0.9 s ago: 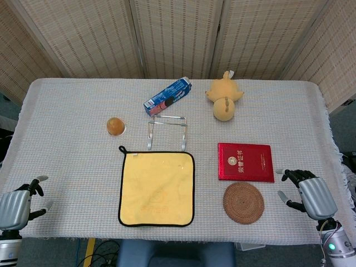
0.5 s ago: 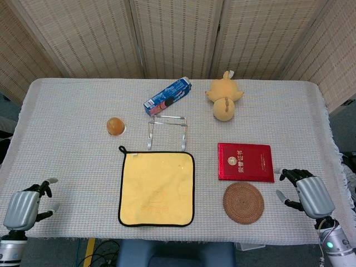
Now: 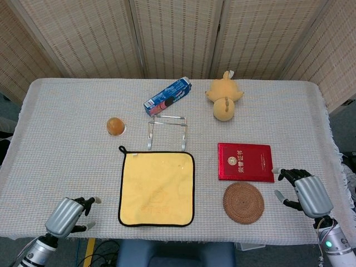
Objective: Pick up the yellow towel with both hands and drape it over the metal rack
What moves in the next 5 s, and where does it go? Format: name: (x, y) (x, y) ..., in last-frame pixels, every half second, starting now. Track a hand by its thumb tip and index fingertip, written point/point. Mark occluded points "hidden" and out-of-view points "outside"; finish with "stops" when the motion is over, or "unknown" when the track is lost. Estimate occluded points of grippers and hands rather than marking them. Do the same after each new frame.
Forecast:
left robot hand: (94, 224)/(100, 201) (116, 231)/(126, 210) (122, 229)/(132, 210) (126, 228)/(135, 209) (128, 225)/(136, 207) (129, 219)/(135, 207) (129, 216)/(134, 209) (130, 217)/(134, 210) (128, 218)/(133, 211) stops
right robot hand: (275, 191)/(273, 171) (276, 191)/(273, 171) (276, 191)/(274, 171) (279, 192)/(276, 171) (280, 191)/(277, 171) (279, 191)/(276, 171) (269, 195)/(265, 174) (239, 206)/(229, 187) (209, 218)/(200, 206) (194, 221)/(185, 214) (192, 221)/(184, 216)

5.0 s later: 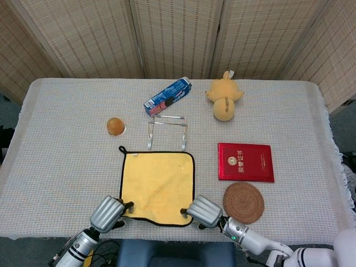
yellow towel with black backing: (158, 187) (158, 186) (158, 184) (159, 171) (160, 150) (160, 136) (161, 128) (161, 123) (161, 122) (161, 125) (160, 136)
left robot hand: (127, 219)/(131, 211) (127, 218)/(130, 210) (127, 213)/(131, 204) (129, 183)/(133, 173) (132, 147)/(133, 136) (136, 119)/(134, 110) (138, 105)/(136, 96) (138, 97)/(136, 89) (138, 96)/(136, 88) (141, 100)/(139, 83) (143, 110)/(139, 71)
right robot hand: (192, 221)/(184, 216) (187, 221)/(180, 214) (185, 216)/(179, 209) (183, 190)/(179, 182) (184, 157)/(182, 149) (184, 133)/(183, 125) (185, 118)/(184, 110) (184, 109)/(184, 101) (184, 105)/(183, 97) (186, 102)/(181, 88) (189, 108)/(181, 73)

